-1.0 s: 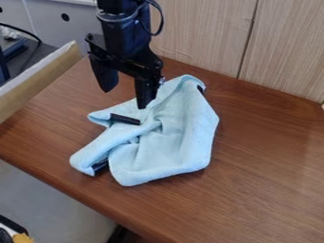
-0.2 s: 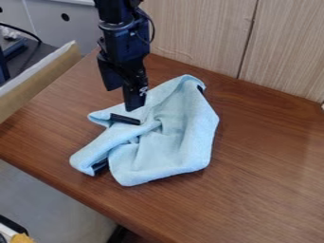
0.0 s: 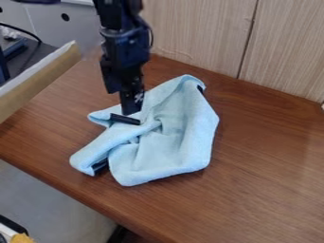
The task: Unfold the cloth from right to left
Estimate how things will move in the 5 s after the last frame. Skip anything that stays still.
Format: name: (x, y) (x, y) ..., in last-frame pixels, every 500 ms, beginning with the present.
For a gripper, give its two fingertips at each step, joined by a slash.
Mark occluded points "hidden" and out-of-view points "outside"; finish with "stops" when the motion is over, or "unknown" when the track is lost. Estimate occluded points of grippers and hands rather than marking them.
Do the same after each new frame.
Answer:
light blue cloth: (154, 133) (154, 133) (154, 133) (154, 133) (153, 132) (154, 132) (155, 125) (142, 117) (135, 116) stops
black robot gripper: (116, 92)/(130, 114) (118, 100)/(130, 124) (115, 107)/(124, 129) (117, 109)/(125, 127) (120, 119)/(125, 126) (124, 121)/(127, 125) (128, 90)/(130, 93) (108, 70)/(111, 73) (89, 80)/(93, 83) (84, 82)/(91, 86) (76, 74)/(93, 82)

